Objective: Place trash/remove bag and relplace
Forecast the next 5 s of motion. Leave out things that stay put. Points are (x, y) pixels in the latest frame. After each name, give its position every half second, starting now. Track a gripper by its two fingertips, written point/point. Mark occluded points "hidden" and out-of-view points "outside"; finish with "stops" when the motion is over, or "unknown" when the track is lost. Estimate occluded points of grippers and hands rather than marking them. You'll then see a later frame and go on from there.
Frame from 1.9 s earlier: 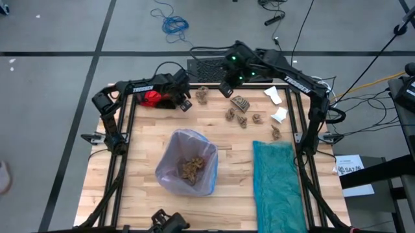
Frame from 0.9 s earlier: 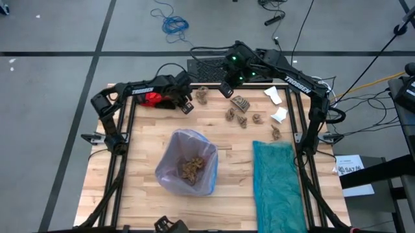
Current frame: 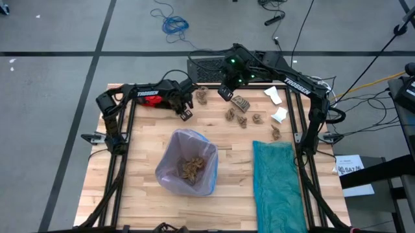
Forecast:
small crumpled brown paper: (179, 110) (179, 111) (179, 111) hidden (180, 95) (180, 111) (182, 131) (182, 142) (182, 151) (182, 161) (183, 167)
robot's left gripper: (182, 112)/(182, 112) (179, 108)/(180, 109) (176, 107)/(181, 110) (182, 113)/(183, 114) (184, 96)/(184, 96) (177, 108)/(177, 108) (182, 134)/(182, 134) (182, 138)/(181, 141) (182, 139)/(182, 143) (175, 116)/(176, 117) (179, 90)/(179, 90)
robot's right gripper: (221, 86)/(221, 86) (221, 86)/(221, 86) (221, 88)/(221, 88) (221, 89)/(221, 89) (219, 87)/(219, 87) (216, 81)/(216, 81) (216, 81)/(216, 81) (216, 81)/(216, 81) (215, 85)/(215, 85) (213, 90)/(213, 90) (218, 91)/(218, 91)

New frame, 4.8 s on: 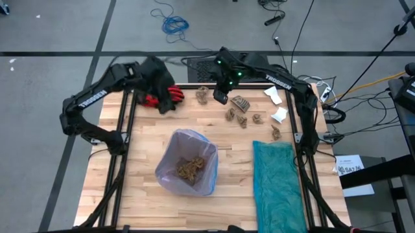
large crumpled brown paper: (202, 95) (202, 95) (202, 95) (203, 94) (203, 93) (204, 92) (192, 81) (185, 107) (185, 133) (188, 153) (192, 166)
robot's left gripper: (173, 98)/(173, 98) (191, 94)/(191, 94) (197, 96)/(198, 99) (200, 94)/(203, 99) (200, 98)/(203, 101) (205, 93)/(205, 93) (191, 87)/(191, 87) (182, 113)/(182, 113) (179, 138)/(179, 138) (184, 143)/(184, 144) (184, 143)/(184, 147)
robot's right gripper: (214, 95)/(214, 95) (227, 83)/(227, 83) (236, 78)/(236, 78) (236, 79)/(236, 79) (236, 79)/(236, 79) (235, 82)/(235, 82) (233, 81)/(233, 81) (230, 80)/(230, 80) (232, 82)/(232, 82) stops

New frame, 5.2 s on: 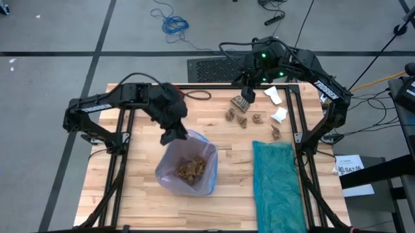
small crumpled brown paper: (183, 169) (183, 169) (183, 169) (186, 167) (192, 162) (194, 156) (196, 152) stops
large crumpled brown paper: (194, 168) (194, 168) (194, 168) (197, 165) (201, 159) (204, 152) (206, 148) stops
blue bin with translucent liner: (188, 162) (188, 162) (188, 162) (192, 160) (198, 155) (201, 148) (203, 144) stops
robot's left gripper: (186, 135)/(186, 139) (190, 128)/(189, 133) (189, 131)/(188, 135) (191, 132)/(190, 136) (190, 129)/(190, 130) (193, 124)/(193, 124) (194, 117)/(194, 121) (198, 103)/(199, 110) (184, 87)/(185, 89) (176, 80)/(176, 80) (175, 84)/(175, 84)
robot's right gripper: (232, 84)/(232, 84) (232, 83)/(232, 83) (232, 83)/(232, 83) (232, 83)/(232, 83) (233, 82)/(233, 82) (234, 78)/(234, 78) (234, 78)/(234, 78) (233, 74)/(234, 73) (240, 73)/(241, 71) (242, 93)/(242, 93) (242, 109)/(247, 105)

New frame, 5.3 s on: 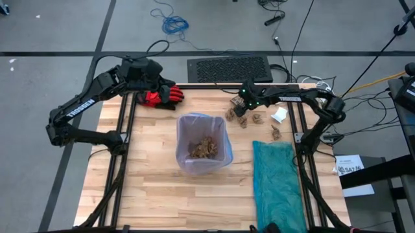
printed brown paper scrap: (241, 104) (240, 104) (237, 95) (234, 87) (226, 97) (216, 118) (205, 140) (203, 148) stops
brown paper wad: (230, 115) (229, 115) (229, 115) (229, 115) hidden hidden hidden (229, 115) (229, 115) (229, 115) (229, 105)
robot's right gripper: (236, 110)/(246, 104) (239, 111)/(245, 108) (244, 106)/(244, 106) (243, 96)/(243, 96) (231, 93)/(231, 93) (215, 118)/(215, 118) (212, 123)/(212, 119) (246, 110)/(251, 104) (233, 112)/(238, 108) (227, 116)/(232, 113) (229, 111)/(229, 111)

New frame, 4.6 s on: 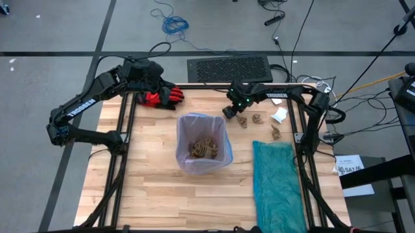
brown paper wad: (229, 115) (229, 102) (221, 105) (209, 117) (209, 140) (209, 144) stops
brown paper wad: (242, 121) (242, 121) (242, 121) (242, 121) (242, 121) (242, 121) (242, 121) (236, 112) (227, 102) (217, 100) (201, 132)
robot's right gripper: (227, 115)/(231, 113) (229, 107)/(229, 107) (225, 84)/(225, 84) (210, 115)/(210, 113) (212, 111)/(214, 103) (239, 116)/(244, 109) (238, 119)/(244, 114) (243, 122)/(245, 120) (232, 97)/(232, 97) (209, 99)/(209, 99) (201, 118)/(202, 110)

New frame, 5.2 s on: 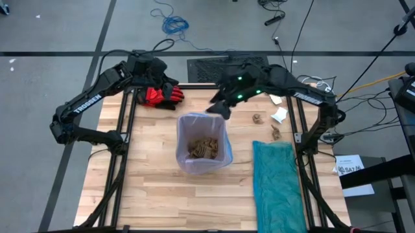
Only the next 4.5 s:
brown paper wad: (257, 119) (257, 119) (257, 119) hidden (236, 105) (216, 113) (203, 124) (203, 138) stops
robot's right gripper: (207, 111)/(211, 103) (246, 112)/(252, 106) (254, 120)/(260, 116) (254, 124)/(254, 123) (234, 101)/(234, 101) (211, 116)/(211, 116) (207, 124)/(209, 116) (249, 106)/(256, 98) (259, 98)/(268, 92) (260, 98)/(268, 92)

